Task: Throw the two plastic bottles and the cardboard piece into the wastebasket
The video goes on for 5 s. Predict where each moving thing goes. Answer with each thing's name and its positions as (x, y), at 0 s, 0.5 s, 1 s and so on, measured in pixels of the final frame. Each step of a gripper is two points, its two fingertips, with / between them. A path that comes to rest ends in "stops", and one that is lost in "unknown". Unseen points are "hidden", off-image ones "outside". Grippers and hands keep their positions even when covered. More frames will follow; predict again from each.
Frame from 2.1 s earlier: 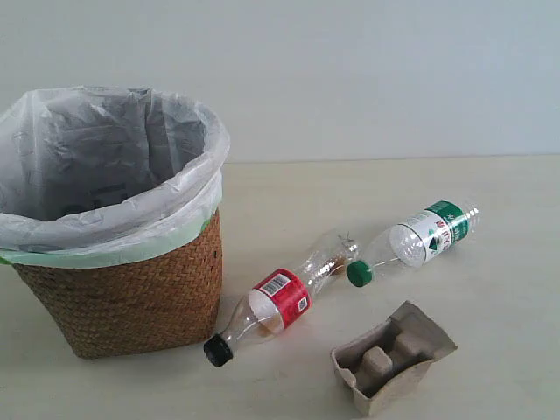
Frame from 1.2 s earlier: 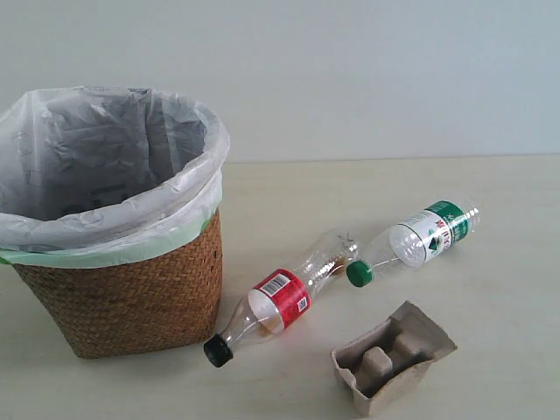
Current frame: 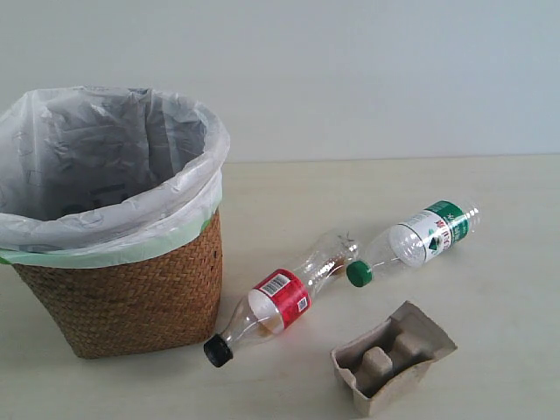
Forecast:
green-label plastic bottle: (417, 240) (417, 240) (417, 240) (417, 240) (417, 240) (416, 241) (412, 239) (411, 237) (367, 179) (322, 121) (327, 87)
robot's right gripper: outside (429, 155)/(480, 174) (382, 208)/(427, 234) (397, 203)/(442, 229) (392, 215)/(434, 241) (389, 236)/(430, 261) (386, 241)/(427, 264) (386, 247)/(427, 264) (386, 102)/(433, 109) (274, 66)/(322, 71) (270, 100)/(319, 105)

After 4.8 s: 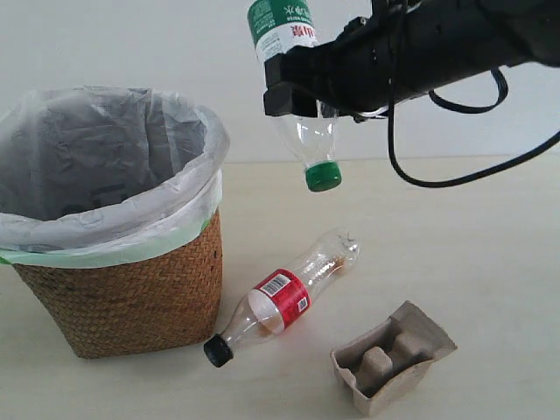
green-label plastic bottle: (296, 86) (373, 88) (316, 80) (120, 161) (109, 199) (118, 203) stops
red-label plastic bottle: (285, 296) (285, 296) (285, 296) (285, 296) (285, 296) (285, 296) (285, 296) (285, 296) (286, 297) (285, 299) (326, 235)
robot's right gripper: (266, 103)/(315, 106) (343, 104)/(390, 110) (342, 109)/(389, 120) outside (323, 114)/(384, 118) (332, 243)/(396, 244) (231, 257)/(294, 276) (250, 279)/(307, 303) (249, 281)/(302, 307) (257, 298)/(299, 318) (275, 255)/(317, 262)

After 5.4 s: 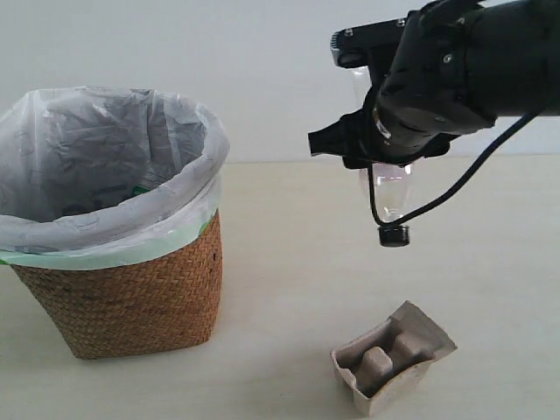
red-label plastic bottle: (382, 149) (501, 134) (532, 136) (522, 144) (503, 146) (332, 63) (157, 103) (96, 217) (86, 238) stops
robot's right gripper: (345, 156)/(392, 148) (485, 138)/(537, 132) (502, 144)/(553, 143) (493, 147)/(543, 148) (487, 155)/(537, 155) (327, 119)/(369, 127) outside (264, 49)/(343, 51) (328, 133)/(403, 116) (377, 239)/(453, 211) (416, 287)/(509, 265)

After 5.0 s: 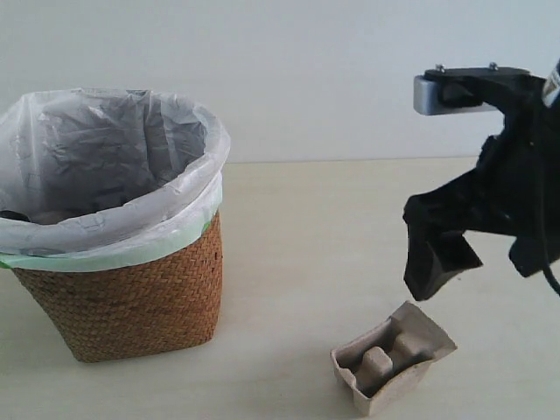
cardboard egg carton piece: (393, 358) (393, 358) (393, 358) (393, 358) (393, 358) (392, 358) (389, 357) (373, 338) (397, 260) (474, 170) (488, 147)
robot's right gripper: (416, 287)/(509, 265) (392, 332)/(492, 361) (385, 305)/(465, 368) (354, 329)/(428, 392) (352, 327)/(422, 388) (353, 332)/(420, 391) (364, 344)/(408, 382) (356, 335)/(400, 363) (345, 266)/(391, 271) (507, 152)/outside (255, 24)/(296, 51)

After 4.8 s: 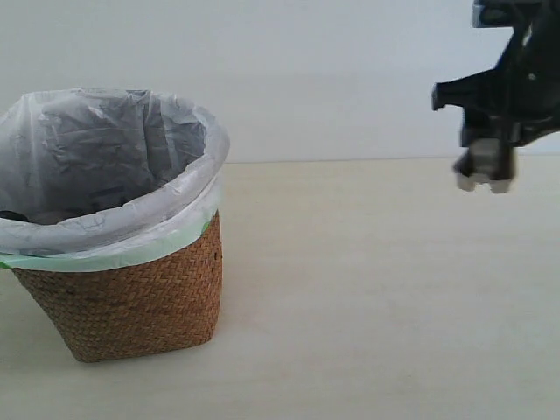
robot's right gripper: (470, 142)/(521, 139) outside (349, 69)/(349, 69) outside outside outside outside outside outside outside outside

